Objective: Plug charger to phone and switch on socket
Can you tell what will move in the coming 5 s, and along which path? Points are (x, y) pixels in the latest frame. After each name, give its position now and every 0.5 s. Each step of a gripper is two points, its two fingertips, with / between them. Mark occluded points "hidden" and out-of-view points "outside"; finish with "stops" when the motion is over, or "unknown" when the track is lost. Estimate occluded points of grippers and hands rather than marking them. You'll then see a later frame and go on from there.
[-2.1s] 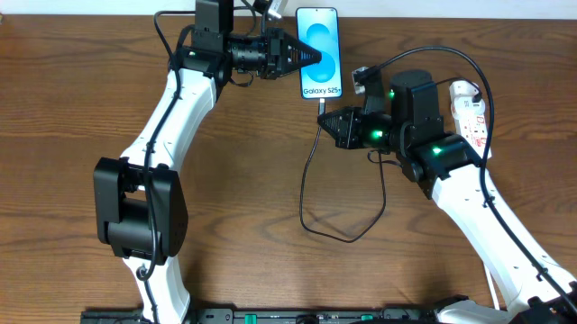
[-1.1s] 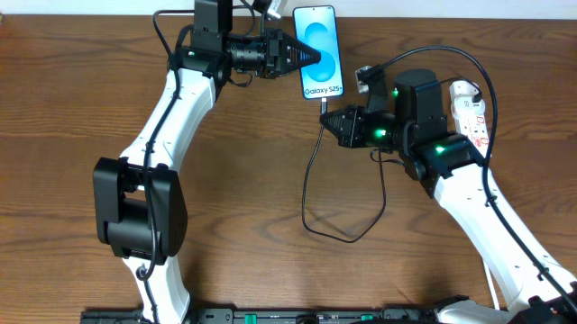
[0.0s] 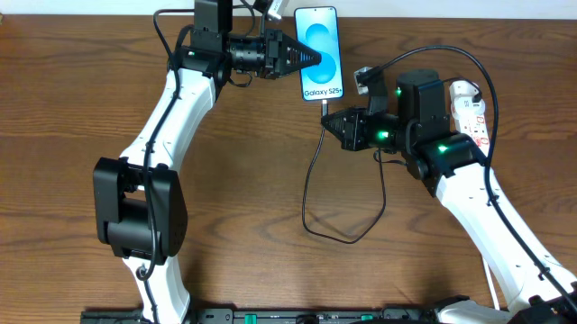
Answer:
Galaxy smartphone with blue screen: (319, 54) (319, 54) (319, 55) (320, 55) (320, 55) (320, 55) (320, 55) (319, 55) (317, 53) (317, 54) (317, 67)
robot's left gripper: (320, 58)/(320, 57) (320, 58)/(320, 57) (320, 59)/(321, 58) (321, 59)/(321, 59) (321, 59)/(321, 59) (321, 59)/(321, 59) (321, 59)/(321, 59) (320, 59)/(320, 59) (318, 58)/(318, 57) (319, 58)/(319, 58) (311, 72)/(312, 71)
robot's right gripper: (324, 121)/(324, 121) (324, 121)/(324, 121) (323, 123)/(323, 123) (323, 122)/(323, 122) (321, 123)/(321, 123) (321, 122)/(321, 122) (322, 122)/(322, 122) (322, 121)/(322, 121) (321, 117)/(321, 117) (321, 114)/(325, 113) (316, 121)/(339, 120)

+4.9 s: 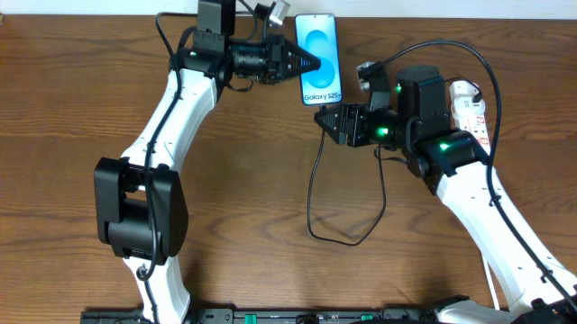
Galaxy smartphone with blue screen: (318, 59) (314, 97) (312, 123) (313, 132) (314, 139) (319, 144) stops
black charging cable: (382, 175) (386, 182) (389, 187) (391, 189) stops
robot's left gripper: (318, 64)/(318, 63) (294, 98)/(295, 98) (319, 134)/(320, 134) (318, 141)/(319, 141) (315, 142)/(316, 142) (319, 147)/(321, 147) (312, 149)/(319, 148) (306, 147)/(323, 146) (295, 142)/(318, 142) (234, 99)/(274, 99) (220, 79)/(265, 79)
robot's right gripper: (316, 118)/(337, 117) (323, 125)/(352, 126) (324, 128)/(357, 131) (325, 127)/(359, 130) (325, 127)/(359, 131) (325, 128)/(360, 132) (326, 128)/(361, 132) (342, 133)/(382, 142) (363, 135)/(405, 148) (397, 135)/(440, 151) (468, 99)/(511, 123)

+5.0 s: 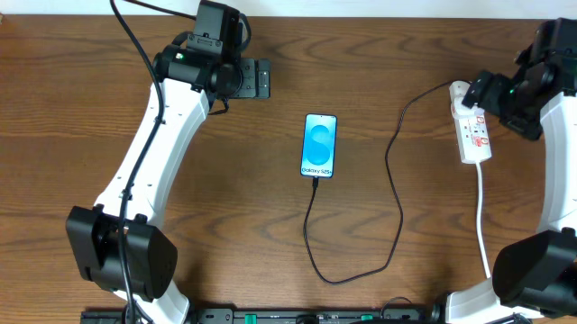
robot's right gripper: (468, 99)/(511, 123) (510, 100)/(541, 137) (506, 115)/(530, 150) (495, 118)/(515, 153) (489, 118)/(507, 153) (487, 119)/(504, 154) (485, 119)/(502, 155) (484, 119)/(501, 155) (477, 120)/(494, 156) (482, 132)/(503, 170) (467, 122)/(502, 158)

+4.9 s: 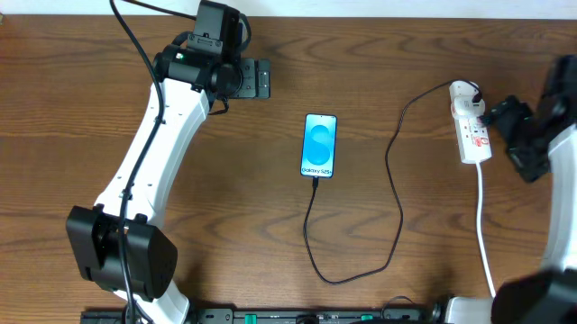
robot's right gripper: (484, 124)/(514, 163) (416, 153)/(462, 173) (414, 158)/(459, 177) (416, 181)/(463, 199) (408, 180)/(454, 191) (421, 175)/(469, 178) (417, 182)/(466, 181) (419, 185)/(468, 184) stops

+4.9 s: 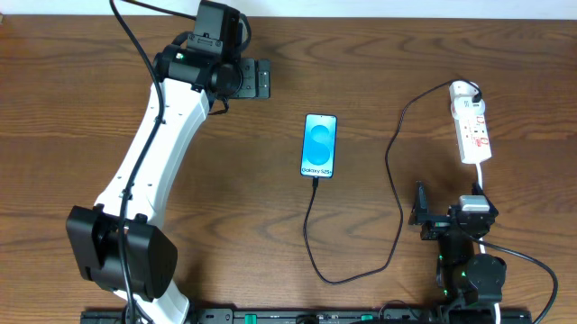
robot's left gripper: (220, 79)/(265, 79) (220, 80)/(264, 80) (194, 123)/(241, 124) (169, 164)/(219, 165) (156, 188)/(204, 185) (142, 188)/(189, 182) stops

